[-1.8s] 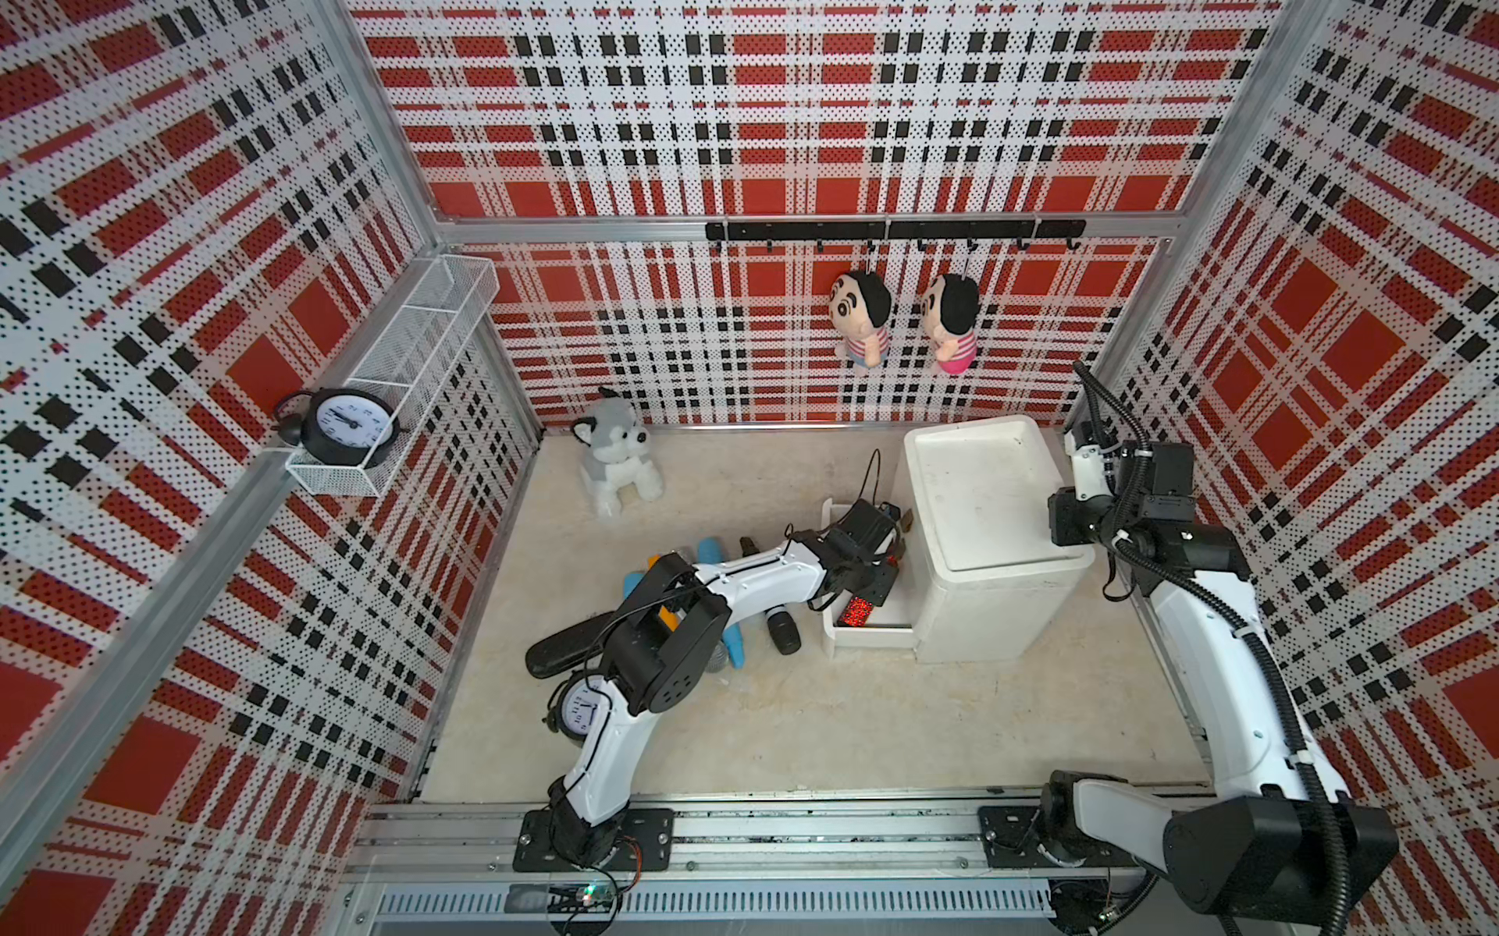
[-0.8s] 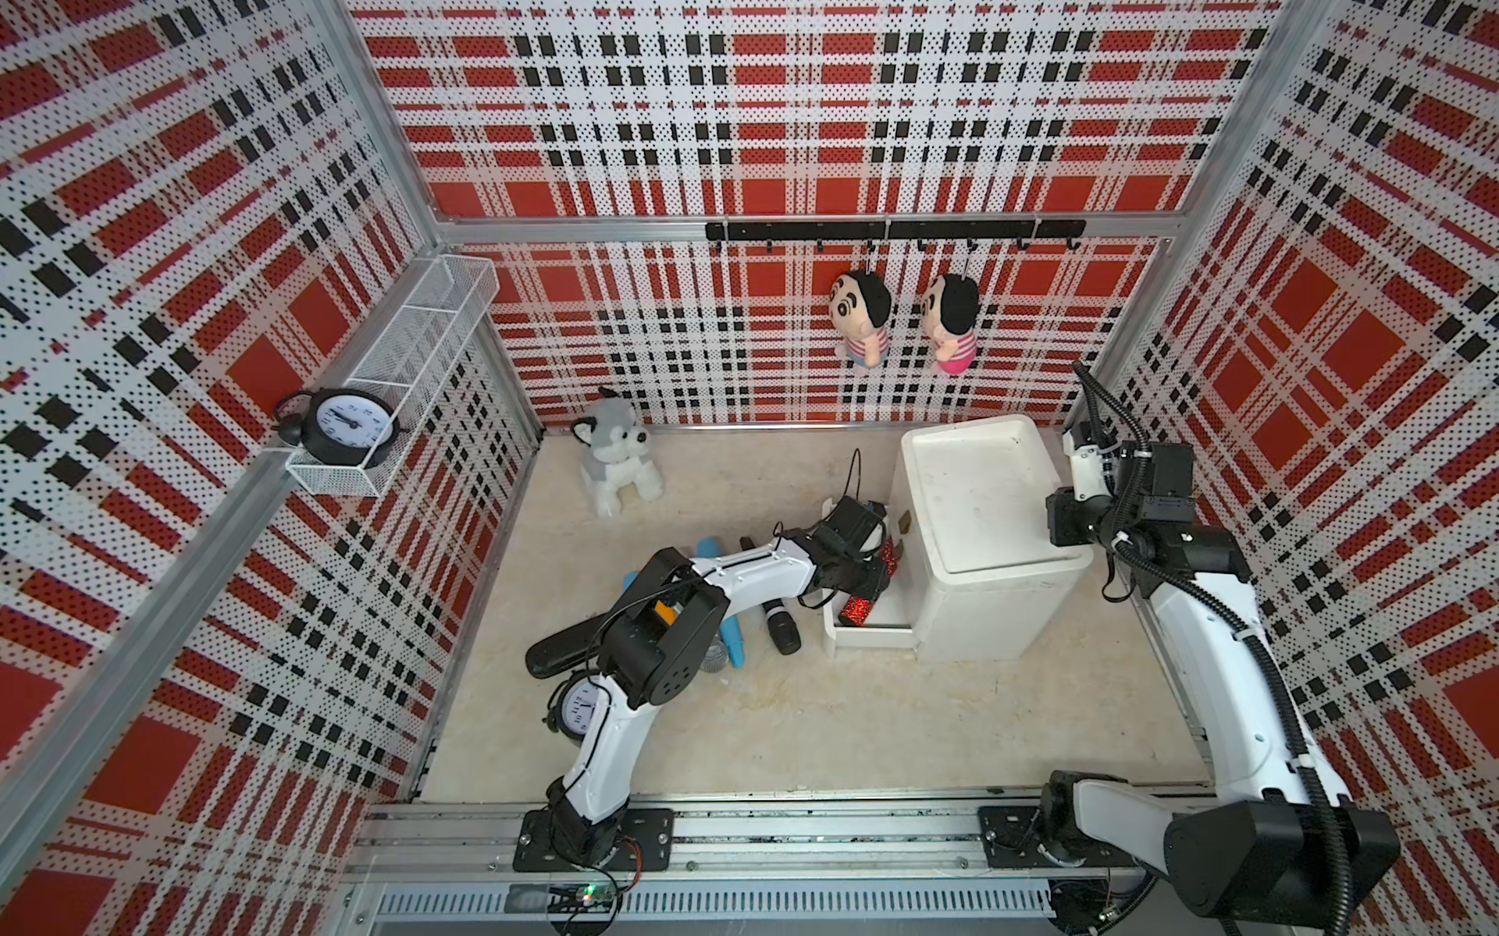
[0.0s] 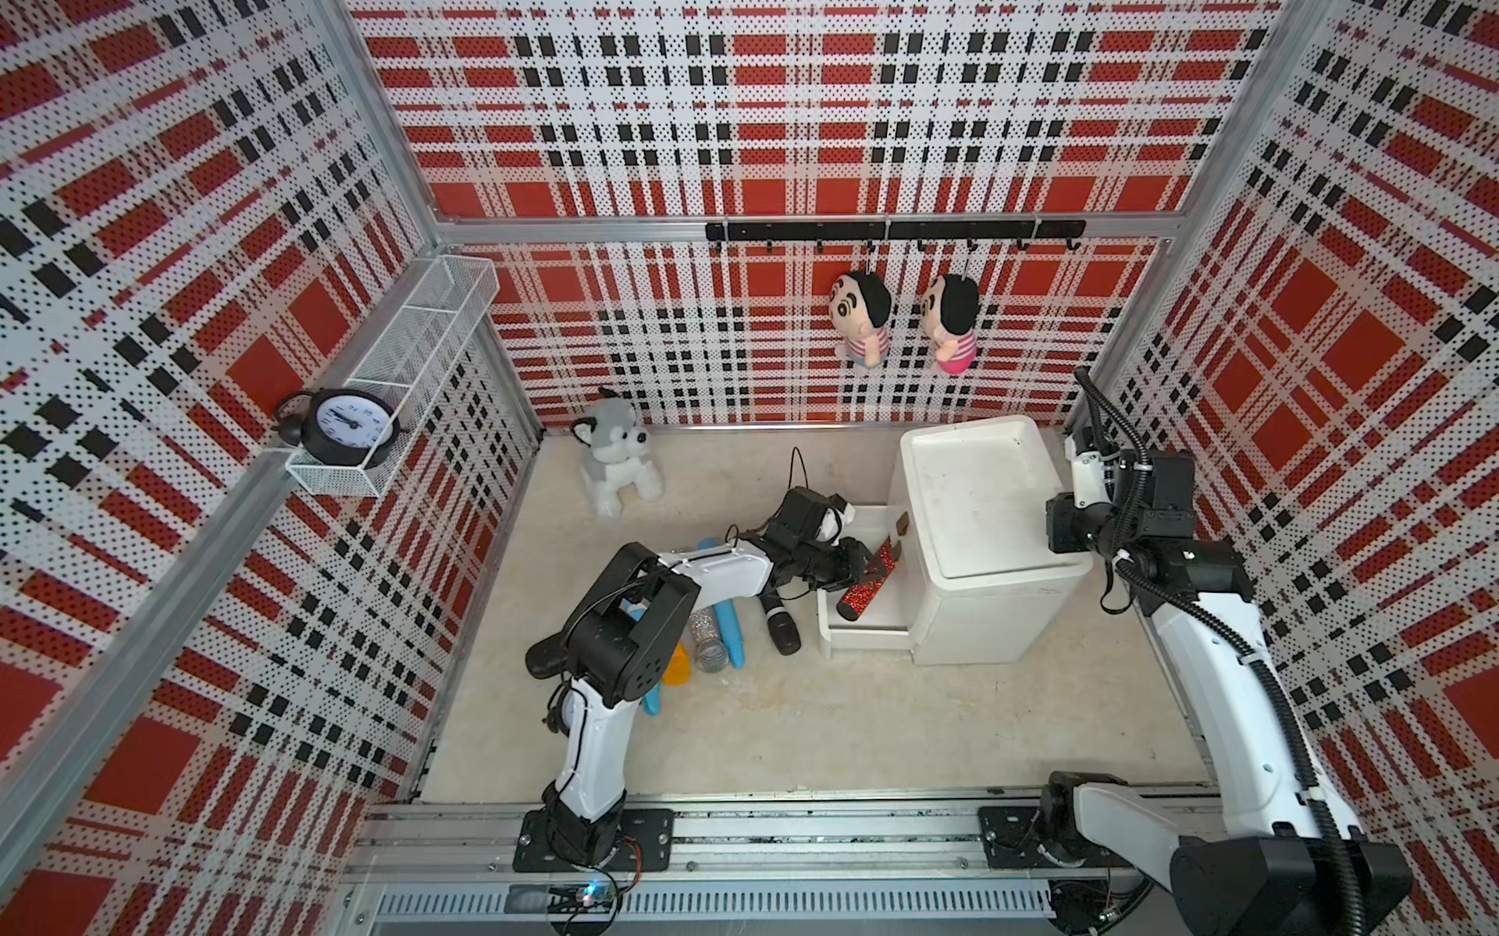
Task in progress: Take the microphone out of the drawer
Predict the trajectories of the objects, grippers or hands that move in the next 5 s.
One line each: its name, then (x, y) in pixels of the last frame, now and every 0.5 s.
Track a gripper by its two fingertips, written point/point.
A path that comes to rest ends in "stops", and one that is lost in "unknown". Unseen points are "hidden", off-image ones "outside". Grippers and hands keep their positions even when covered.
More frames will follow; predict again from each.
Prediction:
red glitter microphone: (874, 573) (861, 572) (849, 570) (833, 562) (786, 516) (778, 524) (806, 552) (808, 587) (791, 595) (778, 599) (778, 599)
white drawer cabinet: (984, 541) (980, 541) (977, 542) (975, 543) (983, 542) (1010, 541) stops
robot's left gripper: (868, 577)/(883, 572) (859, 582)/(875, 578) (835, 572)/(854, 573) (826, 565)/(845, 567) (773, 522)/(792, 519) (774, 530)/(793, 525) (801, 554)/(821, 547) (798, 597)/(819, 593) (776, 607)/(797, 603) (767, 609)/(788, 606) (762, 608)/(791, 603)
robot's right gripper: (1054, 504)/(1066, 503) (1047, 507)/(1059, 506) (1036, 504)/(1049, 502) (1039, 502)/(1052, 501) (1044, 502)/(1057, 501) (1080, 503)/(1094, 502) stops

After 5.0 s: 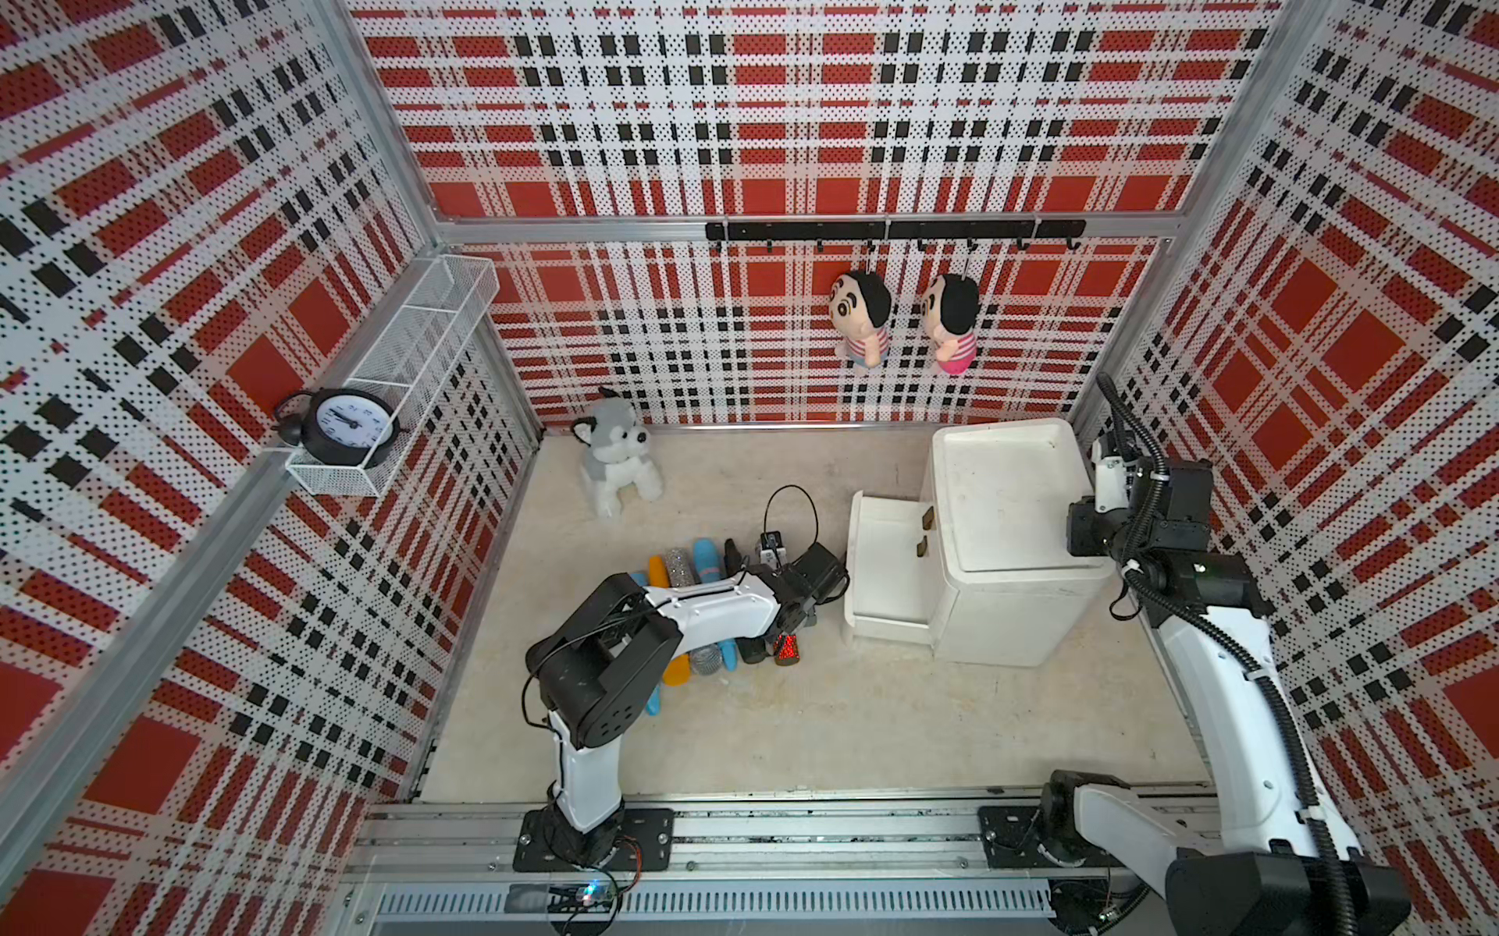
white drawer: (897, 571) (897, 571) (897, 571) (897, 571) (898, 571) (899, 571) (921, 571) (943, 571) (952, 571) (945, 570) (934, 564)
white drawer cabinet: (1014, 541) (1014, 541) (1014, 541) (1014, 541) (1014, 541) (1014, 541) (1014, 541) (1003, 539) (991, 535) (978, 530) (963, 522)
robot's left gripper: (762, 608)/(791, 603) (764, 592)/(794, 588) (757, 562)/(808, 555) (741, 540)/(795, 535) (767, 535)/(819, 539) (796, 544)/(848, 553) (818, 555)/(869, 567) (835, 562)/(885, 574) (850, 567)/(900, 577) (844, 573)/(893, 579) (786, 530)/(834, 527)
robot's right gripper: (1081, 506)/(1095, 506) (1081, 506)/(1095, 506) (1080, 506)/(1094, 505) (1078, 506)/(1092, 505) (1077, 506)/(1091, 505) (1077, 505)/(1090, 505) (1081, 506)/(1095, 506) (1070, 499)/(1083, 499) (1057, 492)/(1069, 491) (1041, 482)/(1052, 482) (1025, 474)/(1037, 473)

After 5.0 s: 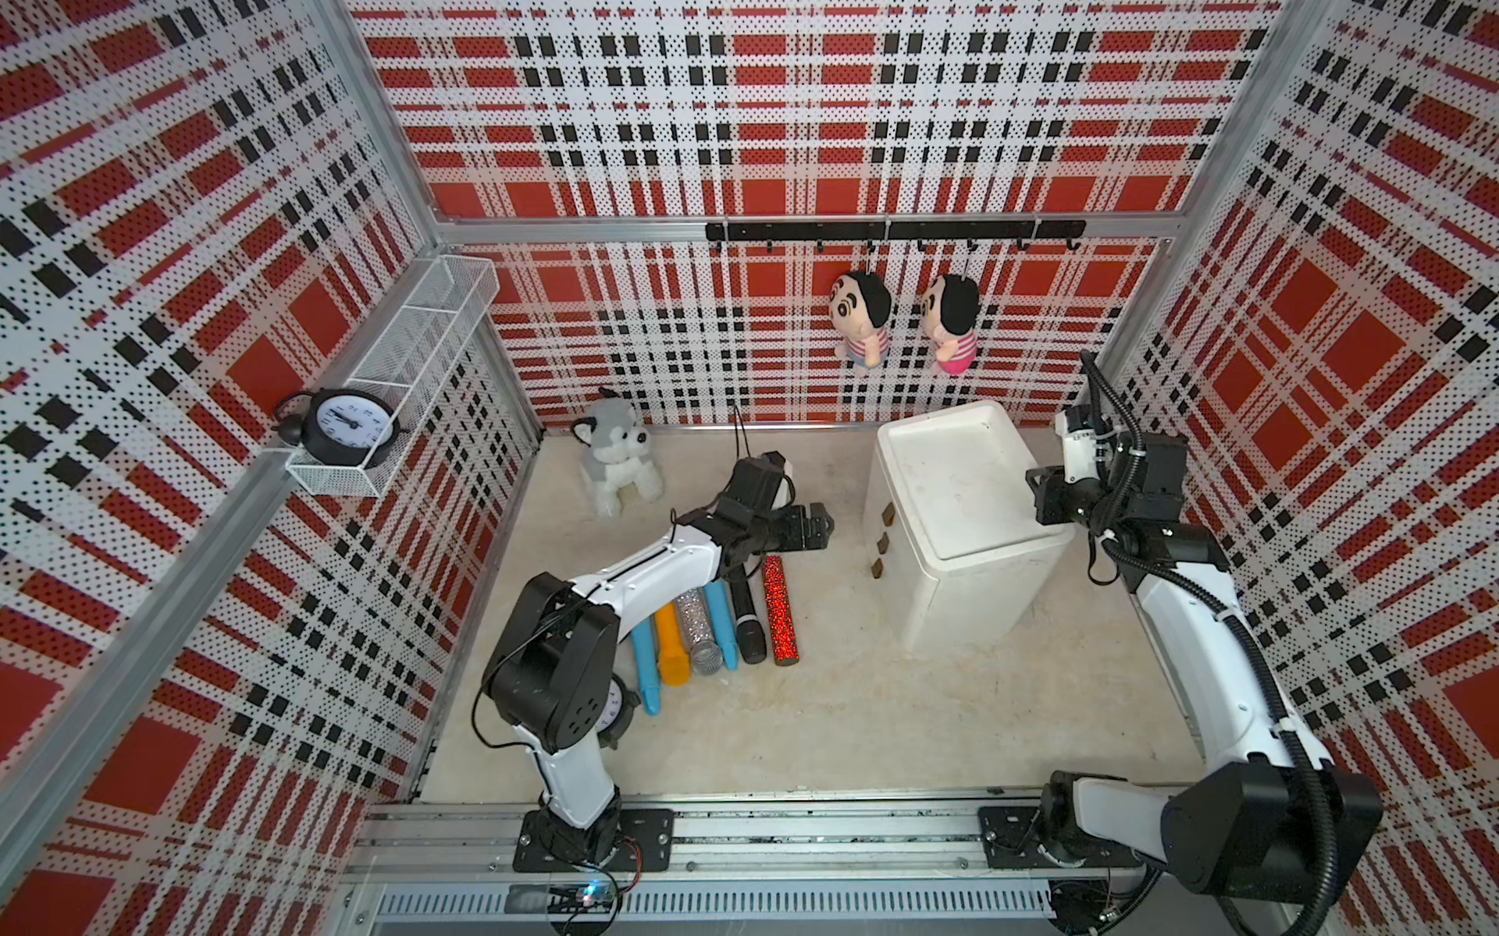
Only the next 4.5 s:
white drawer: (934, 564) (918, 559) (918, 559) (918, 559) (918, 559) (916, 559) (905, 560) stops
white drawer cabinet: (963, 522) (942, 517) (942, 517) (942, 517) (942, 517) (939, 517) (929, 519) stops
robot's left gripper: (785, 530)/(834, 527) (751, 519)/(802, 512) (699, 512)/(752, 501) (639, 528)/(697, 518) (567, 540)/(628, 521) (568, 562)/(627, 543) (570, 568)/(630, 553) (562, 557)/(622, 539) stops
robot's right gripper: (1025, 474)/(1037, 473) (992, 466)/(1011, 463) (968, 443)/(1022, 432) (1039, 450)/(1094, 453) (1052, 473)/(1109, 485) (1026, 533)/(1080, 548) (1001, 546)/(1056, 554) stops

